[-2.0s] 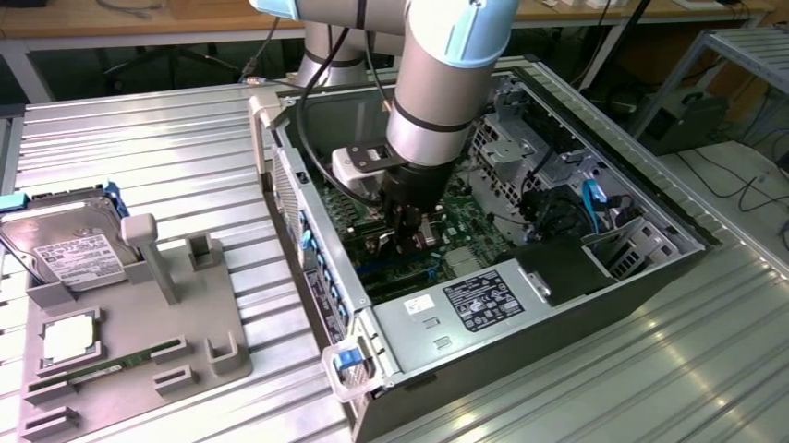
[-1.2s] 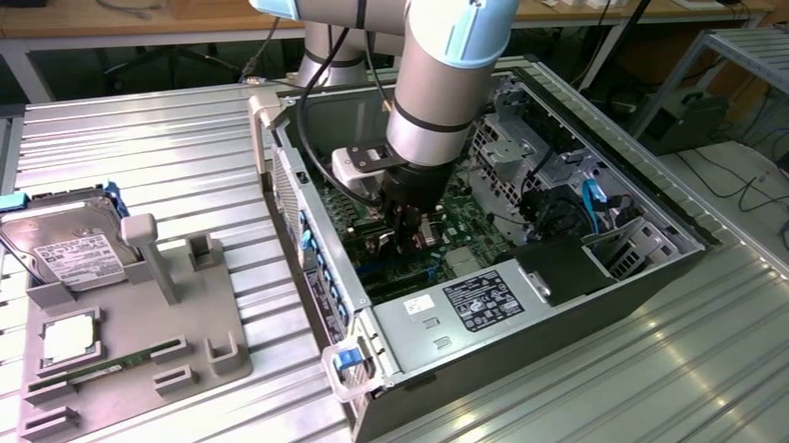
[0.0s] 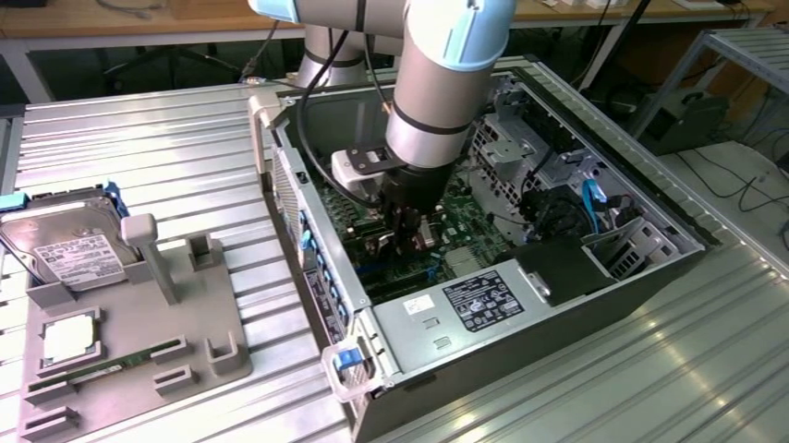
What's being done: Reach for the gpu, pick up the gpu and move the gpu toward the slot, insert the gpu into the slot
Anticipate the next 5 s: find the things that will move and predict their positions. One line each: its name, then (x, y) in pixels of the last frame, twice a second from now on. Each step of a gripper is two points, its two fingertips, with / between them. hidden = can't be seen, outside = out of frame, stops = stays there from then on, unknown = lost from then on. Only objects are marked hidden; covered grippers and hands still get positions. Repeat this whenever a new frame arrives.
gripper: (388, 247)/(394, 259) (388, 247)/(394, 258) (388, 249)/(394, 260) (388, 249)/(394, 260) (388, 249)/(394, 260) (387, 246)/(395, 262) (388, 241)/(396, 257) (391, 233)/(399, 249) (394, 224)/(402, 240) (394, 221)/(403, 238) (398, 227)/(400, 231)

